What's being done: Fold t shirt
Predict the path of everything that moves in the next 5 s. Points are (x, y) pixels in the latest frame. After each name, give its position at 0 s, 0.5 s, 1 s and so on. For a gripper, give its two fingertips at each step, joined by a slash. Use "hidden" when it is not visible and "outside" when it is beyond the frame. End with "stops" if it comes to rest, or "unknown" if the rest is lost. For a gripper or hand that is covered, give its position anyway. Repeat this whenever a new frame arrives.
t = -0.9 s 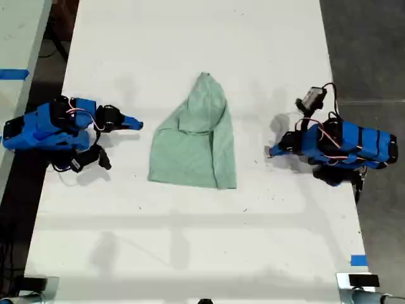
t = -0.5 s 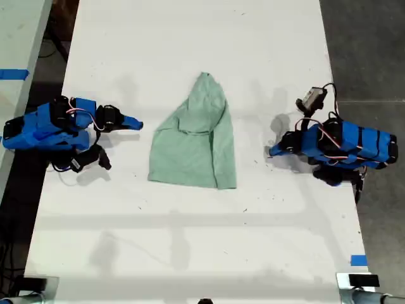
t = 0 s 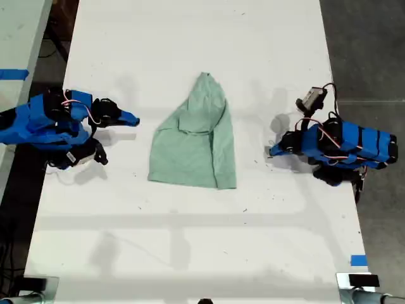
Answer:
green t-shirt: (197, 141) (197, 141) (197, 141) (198, 140) (202, 139) (206, 138) (206, 138) (207, 138) stops
robot's left gripper: (141, 124)/(141, 124) (159, 141)/(154, 141) (165, 149)/(164, 149) (177, 143)/(176, 143) (196, 140)/(196, 140) (214, 147)/(209, 145) (216, 142)/(214, 141) (185, 147)/(180, 146) (207, 157)/(202, 156) (174, 129)/(174, 129) (144, 125)/(144, 125)

